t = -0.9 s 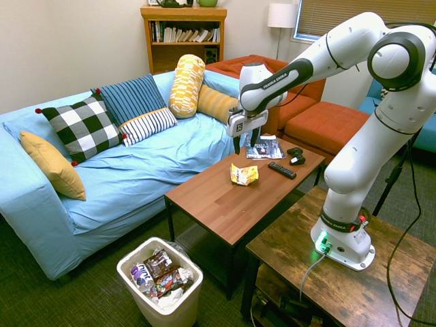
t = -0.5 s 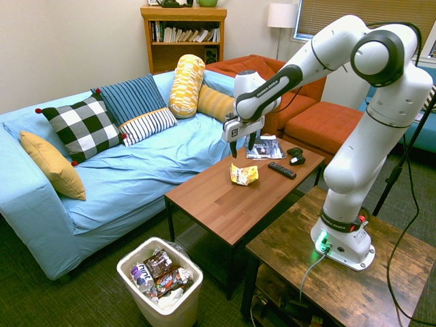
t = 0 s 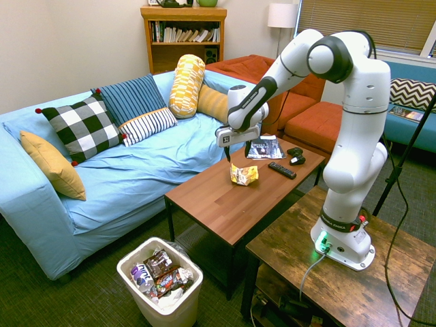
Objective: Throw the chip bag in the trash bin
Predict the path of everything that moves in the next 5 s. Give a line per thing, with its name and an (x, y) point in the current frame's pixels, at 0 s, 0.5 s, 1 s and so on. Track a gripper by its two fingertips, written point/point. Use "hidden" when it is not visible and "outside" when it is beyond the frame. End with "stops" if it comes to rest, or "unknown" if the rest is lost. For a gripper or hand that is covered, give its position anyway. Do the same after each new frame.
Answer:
yellow chip bag: (244, 174) (244, 174) (244, 174) (245, 175) (247, 175) (249, 174) (246, 170) (228, 176) (201, 200) (183, 219) (177, 234)
robot gripper: (230, 162)/(246, 156) (227, 174)/(243, 169) (229, 177)/(245, 172) (231, 179)/(246, 174) (236, 180)/(243, 177) (239, 178)/(242, 177) (235, 172)/(238, 171) (216, 180)/(219, 179) (187, 207)/(189, 205) (168, 228)/(171, 226) (161, 242)/(165, 239)

